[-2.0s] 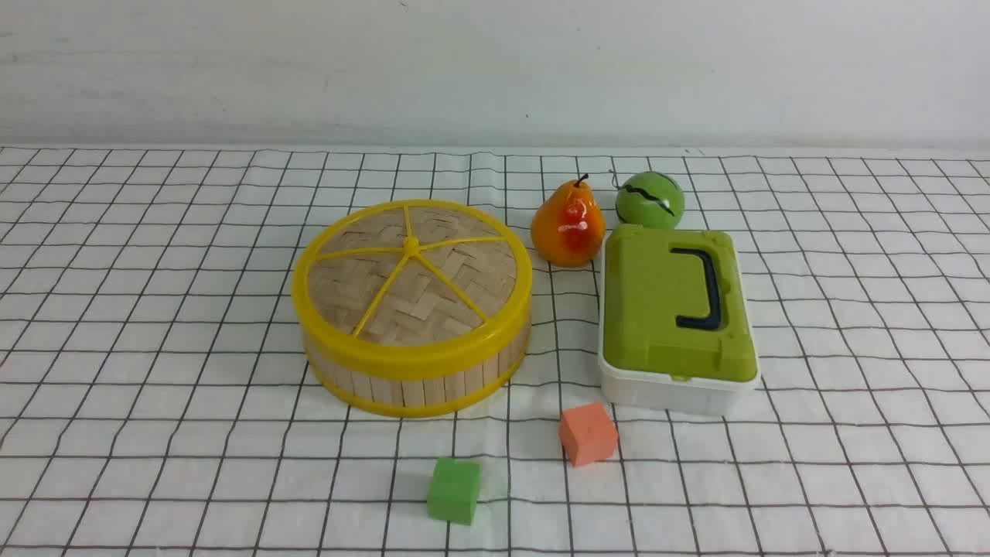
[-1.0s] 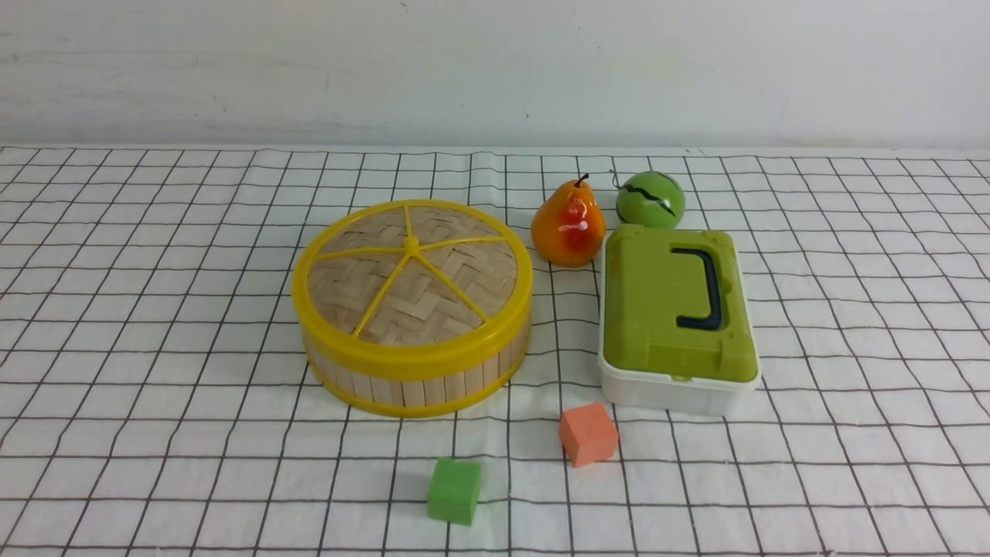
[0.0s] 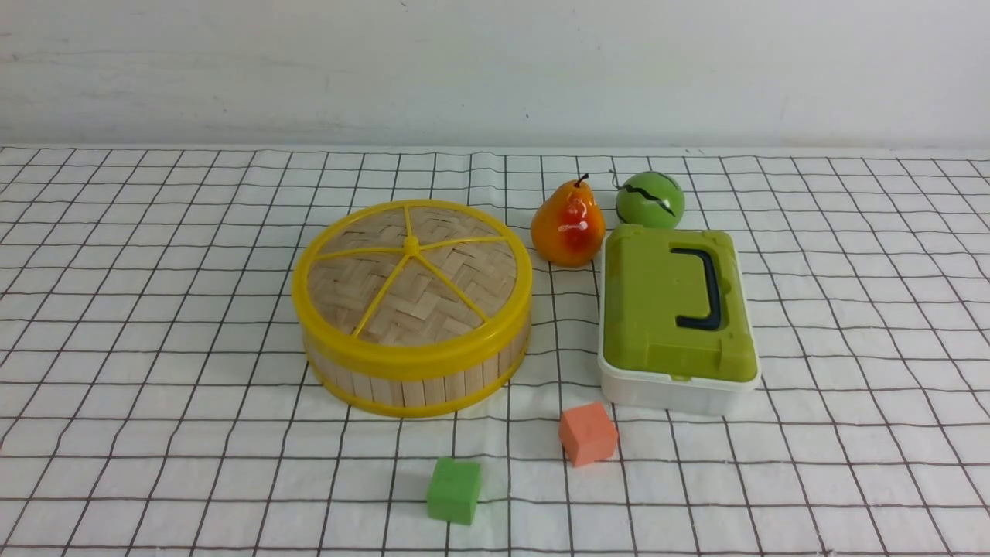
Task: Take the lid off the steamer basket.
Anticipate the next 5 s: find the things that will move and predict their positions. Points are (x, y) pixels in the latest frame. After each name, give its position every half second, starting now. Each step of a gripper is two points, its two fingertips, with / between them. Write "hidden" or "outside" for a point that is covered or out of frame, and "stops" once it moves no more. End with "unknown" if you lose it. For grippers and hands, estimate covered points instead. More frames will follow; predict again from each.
yellow-rimmed bamboo steamer lid: (411, 285) (411, 285) (411, 285) (411, 285) (411, 285) (411, 285) (411, 285) (411, 285) (402, 266) (162, 155) (165, 243)
robot's left gripper: outside outside outside outside (84, 282)/(100, 274) (322, 211)/(335, 207) (372, 212)/(427, 222) (399, 239)/(435, 243) (402, 221)/(415, 223) (154, 82)/(172, 84) (125, 280)/(140, 278)

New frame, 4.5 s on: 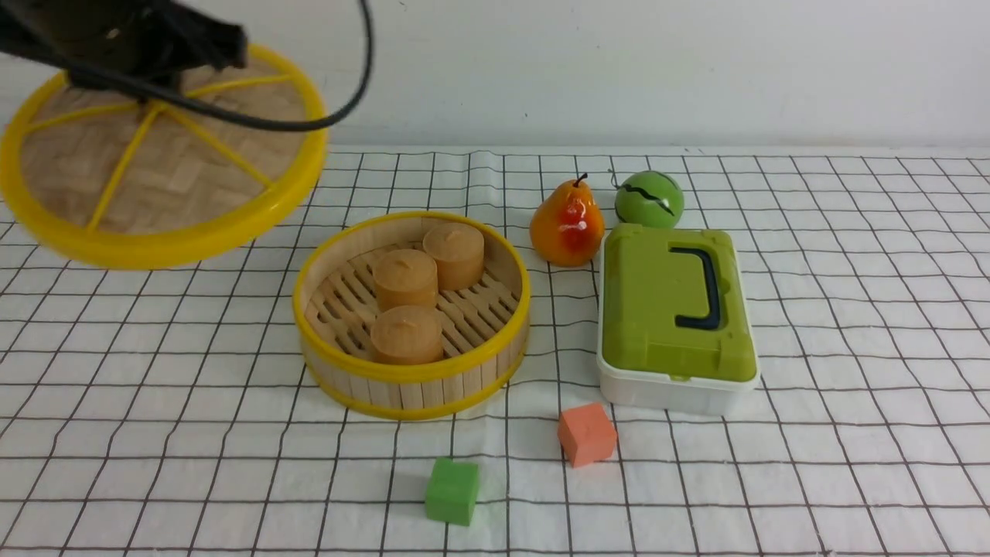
yellow-rimmed bamboo steamer lid: (162, 155) (165, 243) (168, 331) (169, 348) stops
robot's left gripper: (154, 82)/(172, 84) (125, 280)/(140, 278) (80, 217)/(112, 213) outside outside outside outside outside stops

